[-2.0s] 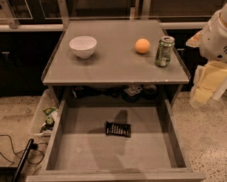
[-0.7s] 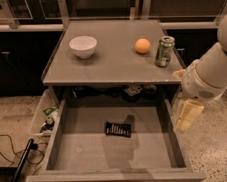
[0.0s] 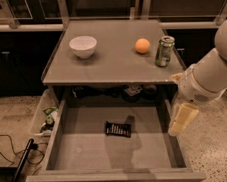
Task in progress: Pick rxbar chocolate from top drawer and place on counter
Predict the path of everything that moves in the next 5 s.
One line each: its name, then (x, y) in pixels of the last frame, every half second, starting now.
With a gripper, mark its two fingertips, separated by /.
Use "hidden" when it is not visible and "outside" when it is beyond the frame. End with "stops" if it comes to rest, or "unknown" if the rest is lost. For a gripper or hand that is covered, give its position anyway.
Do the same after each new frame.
robot gripper with yellow fingers: (172, 134)/(170, 78) (147, 140)/(151, 89) (131, 143)/(138, 97) (121, 145)/(129, 103) (119, 148)/(126, 107) (119, 150)/(124, 111) (117, 150)/(122, 112) (116, 147)/(119, 116) (115, 143)/(117, 120) (115, 139)/(115, 124) (115, 138)/(115, 126)

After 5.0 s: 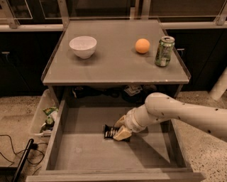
black rxbar chocolate bar: (117, 133) (118, 133) (120, 131) (127, 116) (133, 101) (131, 96) (129, 88) (123, 69) (118, 50) (121, 52) (123, 55)
robot gripper with yellow fingers: (115, 138)/(115, 126) (115, 138)/(115, 125) (117, 136)/(117, 123) (123, 122)/(123, 108) (129, 107)/(129, 92) (127, 102)/(128, 87) (126, 93)/(126, 78) (120, 75)/(120, 59) (115, 56)/(115, 41) (118, 57)/(118, 43) (120, 60)/(121, 47)

